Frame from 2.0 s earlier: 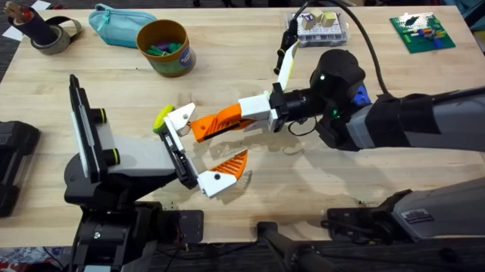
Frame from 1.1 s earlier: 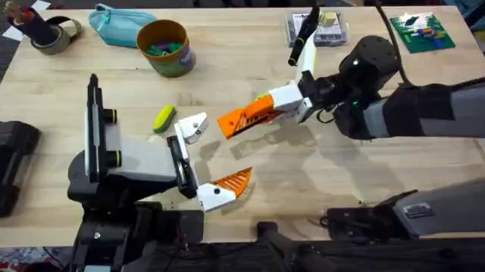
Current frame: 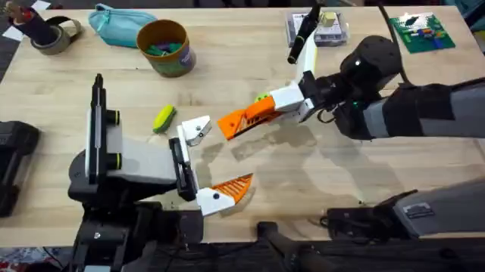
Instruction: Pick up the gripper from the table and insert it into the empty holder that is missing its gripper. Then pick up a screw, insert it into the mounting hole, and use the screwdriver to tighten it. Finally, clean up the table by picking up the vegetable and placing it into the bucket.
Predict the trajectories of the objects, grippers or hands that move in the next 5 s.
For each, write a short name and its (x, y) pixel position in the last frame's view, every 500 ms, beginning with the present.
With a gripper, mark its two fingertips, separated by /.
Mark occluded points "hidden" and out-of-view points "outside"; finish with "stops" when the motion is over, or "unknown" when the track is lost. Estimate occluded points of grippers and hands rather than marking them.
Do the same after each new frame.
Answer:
orange gripper finger: (239, 123) (240, 124) (239, 130) (231, 136) (226, 135) (226, 136) (225, 136) (223, 136) (221, 135) (219, 134) (213, 132)
robot's right gripper: (249, 117)/(249, 117) (252, 117)/(252, 117) (247, 129)/(247, 129) (238, 133)/(238, 133) (234, 132)/(234, 132) (233, 134)/(233, 134) (233, 133)/(233, 133) (232, 132)/(232, 132) (229, 133)/(229, 133) (228, 131)/(228, 131) (222, 129)/(222, 129)

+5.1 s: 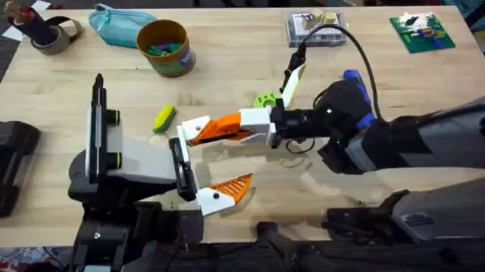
robot's right gripper: (220, 129)/(220, 129) (215, 126)/(215, 126) (217, 126)/(217, 126) (217, 126)/(217, 126) (217, 125)/(217, 125) (216, 126)/(216, 126) (216, 126)/(216, 126) (216, 126)/(216, 126) (212, 116)/(218, 135) (233, 87)/(236, 110) (251, 53)/(262, 76)

